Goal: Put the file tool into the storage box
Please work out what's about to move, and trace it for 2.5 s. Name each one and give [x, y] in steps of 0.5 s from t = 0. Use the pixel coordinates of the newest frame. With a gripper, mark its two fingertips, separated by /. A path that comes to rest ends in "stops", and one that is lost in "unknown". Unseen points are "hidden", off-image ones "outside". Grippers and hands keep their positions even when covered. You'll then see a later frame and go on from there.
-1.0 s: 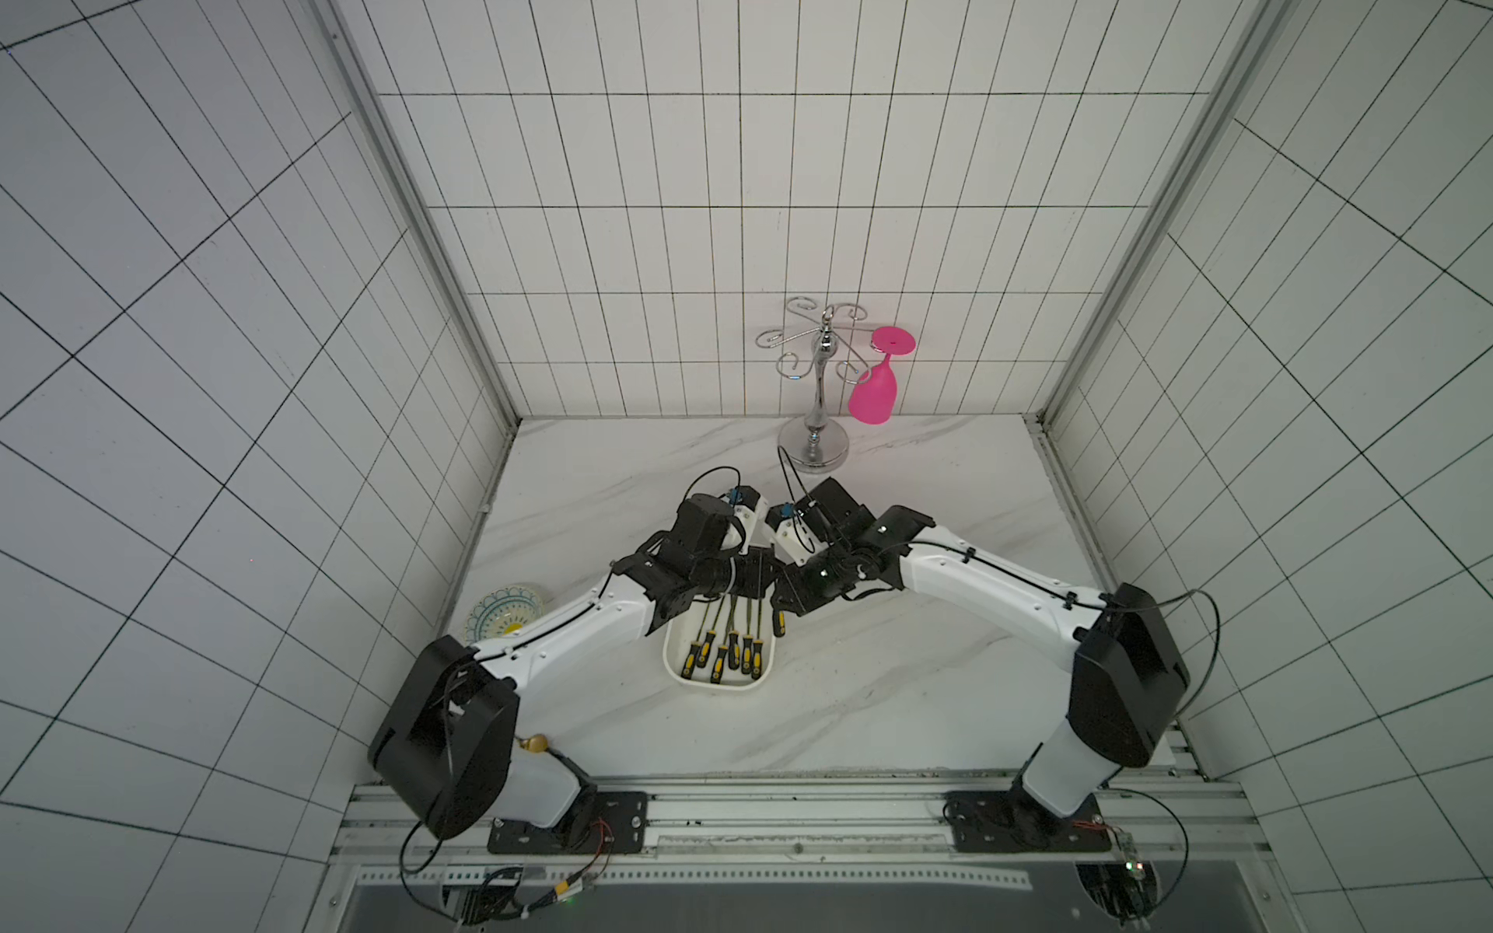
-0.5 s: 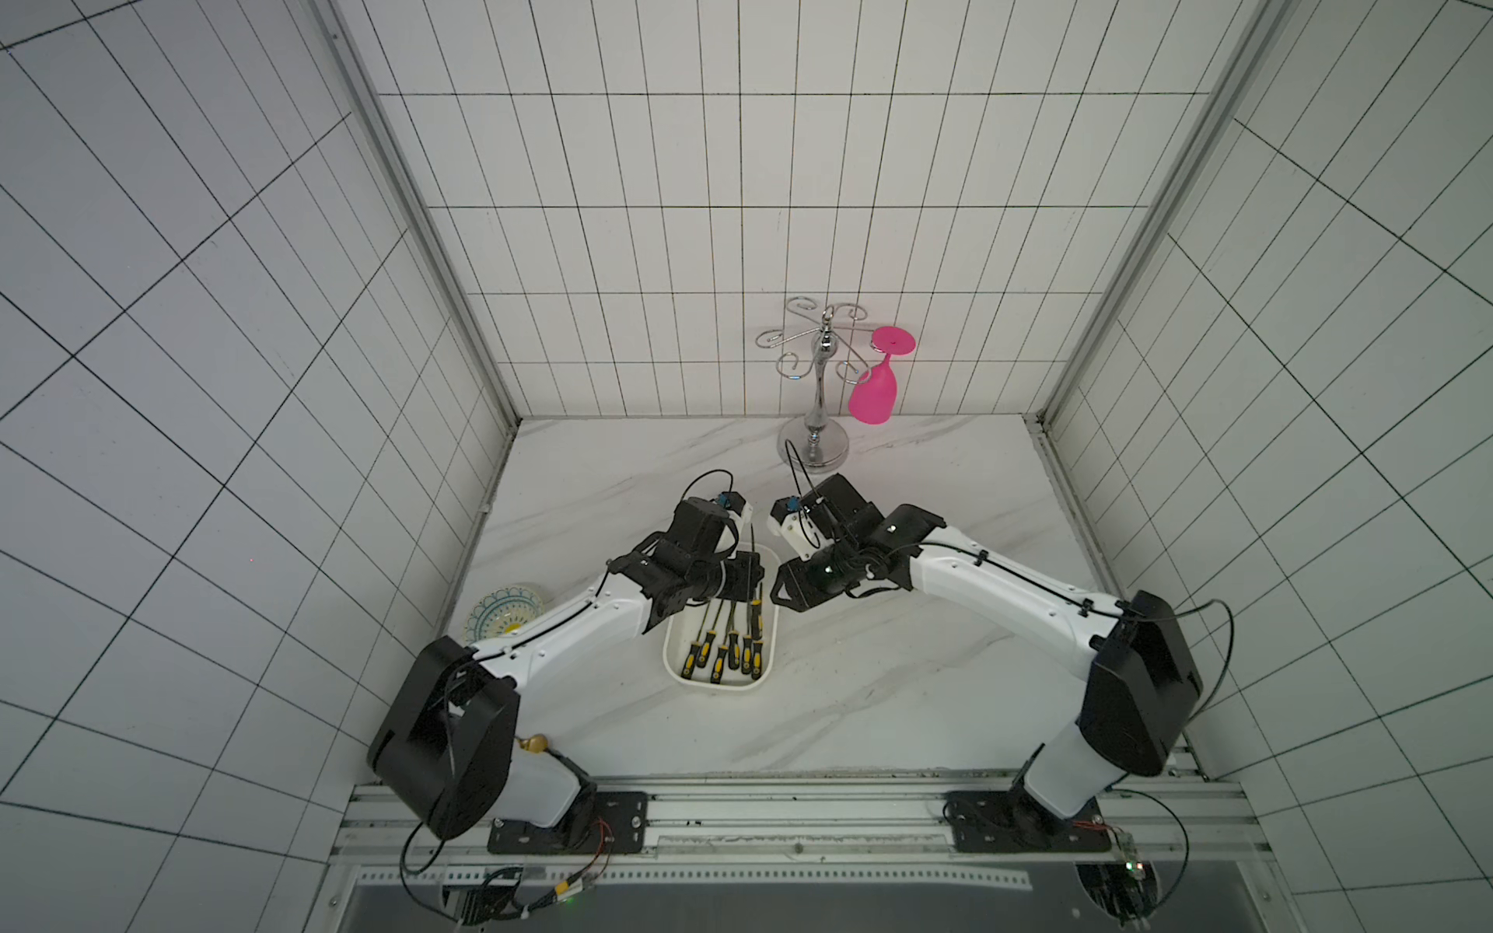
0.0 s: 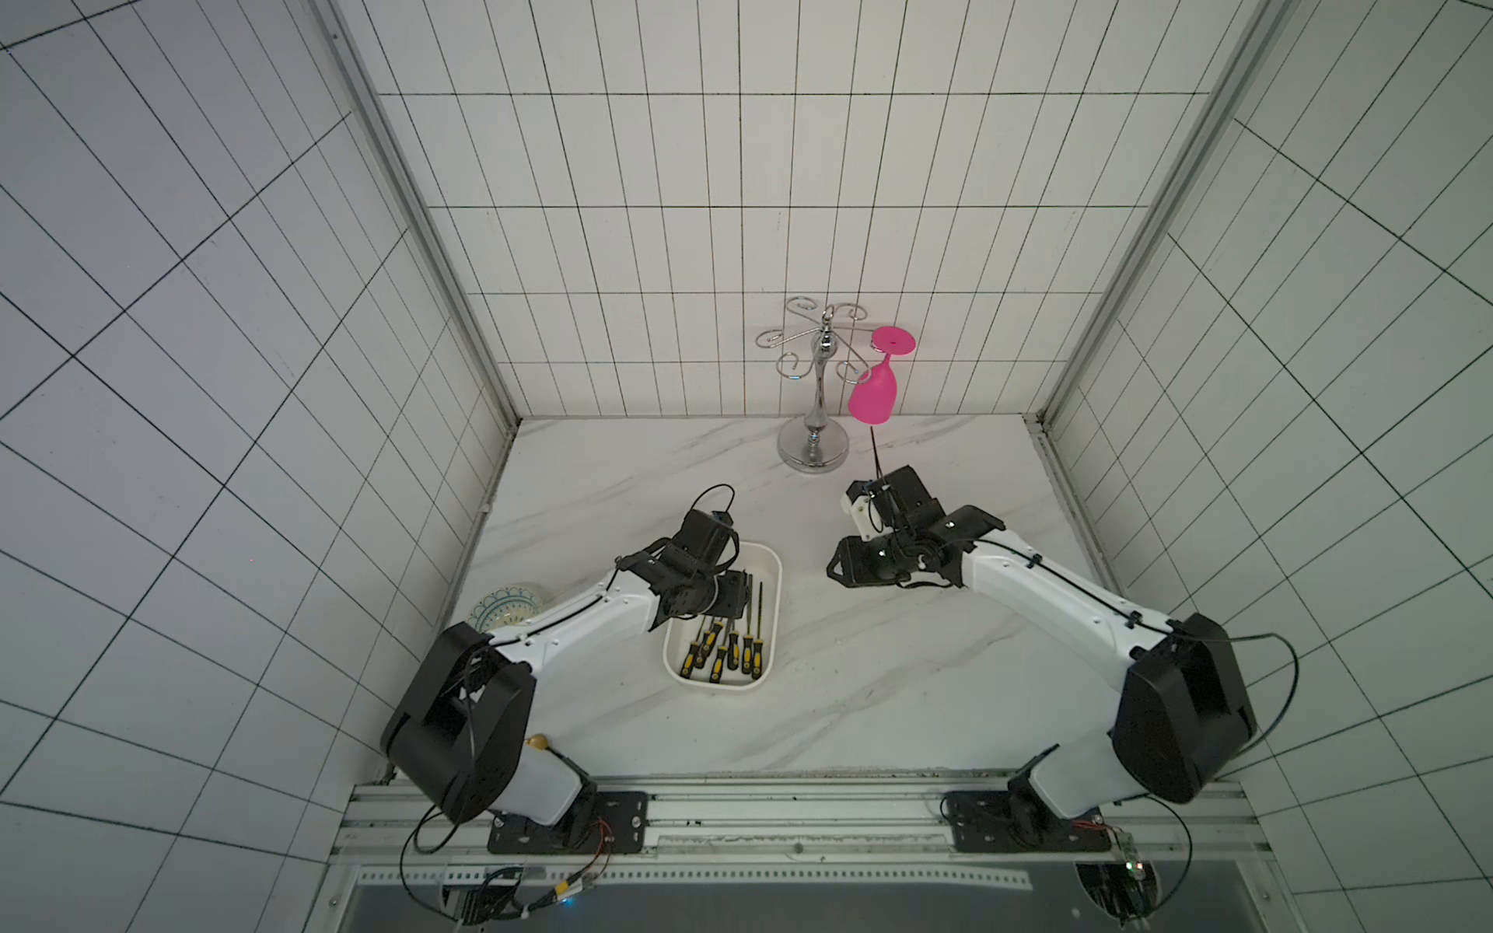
robot's left gripper: [720, 593]/[748, 596] [649, 549]/[708, 544] [509, 573]/[566, 542] [541, 538]/[595, 518] [555, 534]/[611, 520] [559, 534]/[614, 521]
robot's right gripper: [827, 572]/[844, 571] [936, 550]/[956, 555] [1015, 562]/[1040, 570] [1014, 553]/[1051, 566] [1001, 536]/[1059, 554] [986, 531]/[1043, 544]

